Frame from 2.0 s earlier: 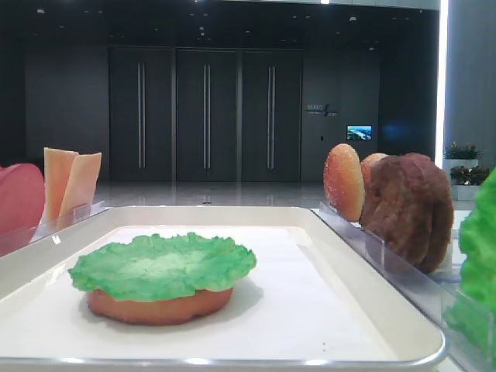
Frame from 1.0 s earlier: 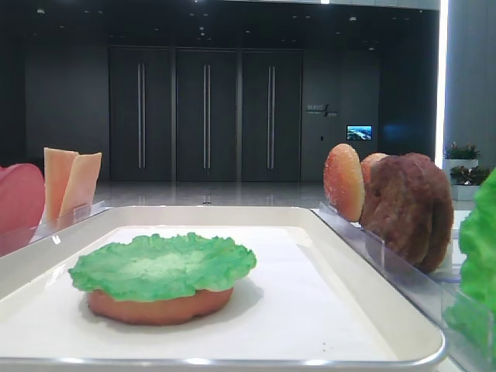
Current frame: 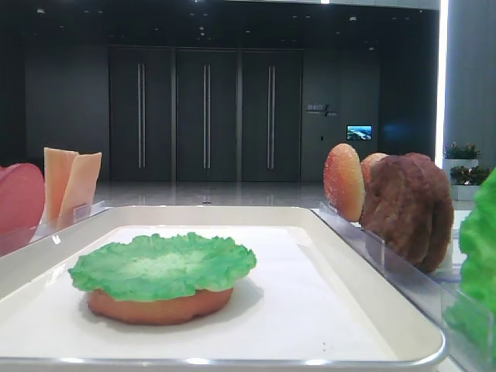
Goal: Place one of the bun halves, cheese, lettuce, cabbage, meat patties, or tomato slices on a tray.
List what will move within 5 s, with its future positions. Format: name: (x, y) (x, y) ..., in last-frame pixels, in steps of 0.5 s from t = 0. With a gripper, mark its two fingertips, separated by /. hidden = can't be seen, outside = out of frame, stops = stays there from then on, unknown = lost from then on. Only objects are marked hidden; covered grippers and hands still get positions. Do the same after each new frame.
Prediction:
black robot gripper: outside outside outside outside (28, 109)/(0, 109) (52, 136)/(0, 135) (56, 146)/(0, 144) (59, 172)/(0, 168) (58, 193)/(1, 188) (52, 195)/(3, 190) (34, 194)/(12, 190)

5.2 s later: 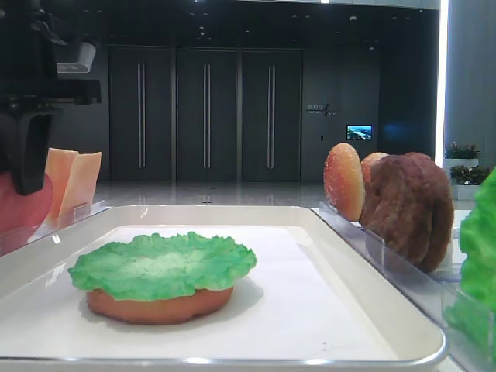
red tomato slice: (18, 208) (18, 208) (36, 174) (36, 146) (37, 118) (45, 101) (85, 124) (124, 147) (157, 168) (156, 178) (157, 192)
black robot gripper: (29, 193)/(15, 191) (28, 194)/(15, 191) (47, 149)/(33, 147) (46, 117)/(31, 119) (44, 86)/(29, 90) (49, 65)/(35, 72) (82, 88)/(69, 97) (116, 111)/(103, 121) (143, 133)/(132, 143) (142, 144)/(131, 154) (144, 158)/(132, 168)

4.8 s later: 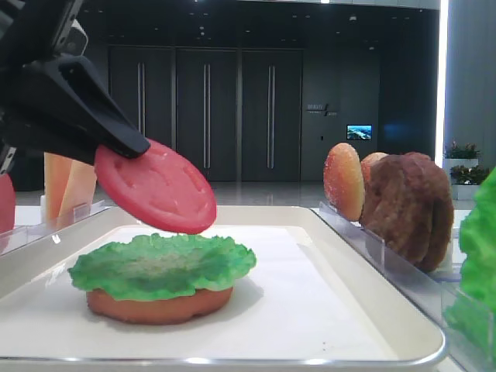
red tomato slice: (155, 184) (161, 203) (162, 218) (156, 230) (149, 244) (143, 256) stops
black robot gripper: (142, 150)/(130, 160) (147, 170)/(134, 180) (149, 183)/(135, 194) (149, 176)/(128, 196) (150, 160)/(114, 195) (150, 132)/(101, 177) (144, 76)/(98, 111) outside outside outside outside

